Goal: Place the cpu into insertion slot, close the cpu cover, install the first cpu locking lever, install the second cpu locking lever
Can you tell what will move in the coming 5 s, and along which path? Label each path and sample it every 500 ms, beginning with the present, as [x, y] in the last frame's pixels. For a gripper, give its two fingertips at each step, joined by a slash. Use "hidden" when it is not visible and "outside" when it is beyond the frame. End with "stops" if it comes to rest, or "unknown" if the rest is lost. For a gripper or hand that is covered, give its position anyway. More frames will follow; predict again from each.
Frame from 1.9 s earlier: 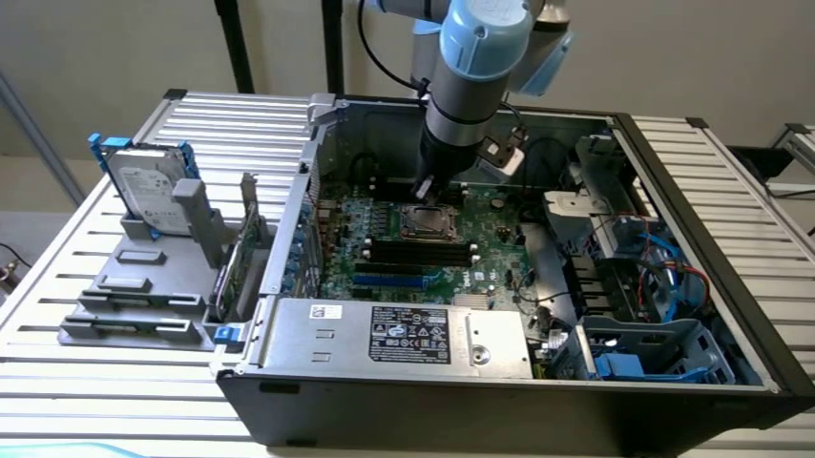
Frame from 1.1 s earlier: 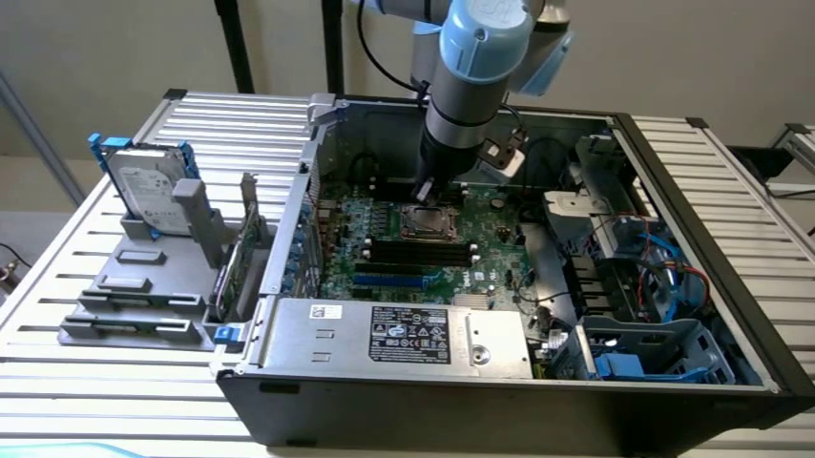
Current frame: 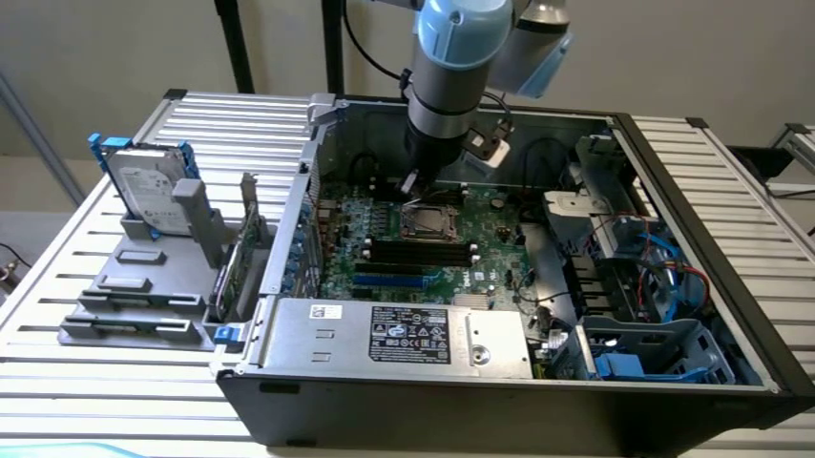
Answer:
gripper: [419, 200]/[419, 199] [418, 198]/[419, 198] [419, 198]/[419, 197] [423, 198]/[423, 198] [426, 199]/[426, 198] [430, 200]/[430, 199] [433, 201]/[433, 201] [435, 203]/[435, 202] [434, 204]/[434, 204] [424, 204]/[424, 204] [422, 202]/[422, 202]

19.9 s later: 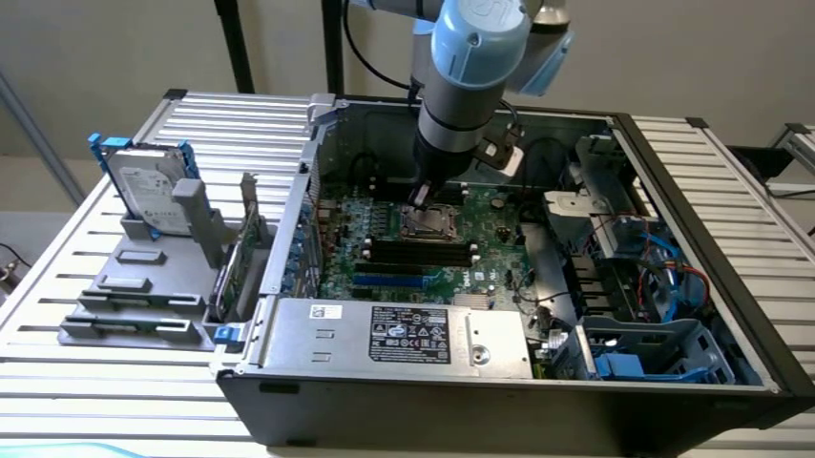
gripper: [426, 206]/[427, 205] [426, 206]/[427, 205] [426, 206]/[427, 205] [426, 206]/[427, 205] [427, 206]/[427, 206] [428, 210]/[428, 210] [429, 214]/[429, 214] [428, 217]/[429, 217] [424, 219]/[424, 219] [416, 219]/[416, 219] [408, 219]/[409, 219]

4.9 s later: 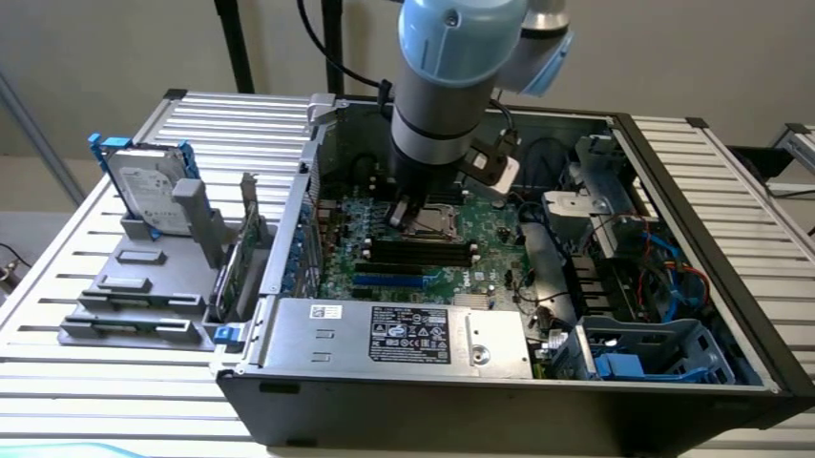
gripper: [410, 219]/[410, 219] [405, 221]/[405, 221] [405, 222]/[405, 222] [402, 225]/[403, 225] [398, 229]/[399, 228] [397, 232]/[397, 232] [395, 235]/[395, 234] stops

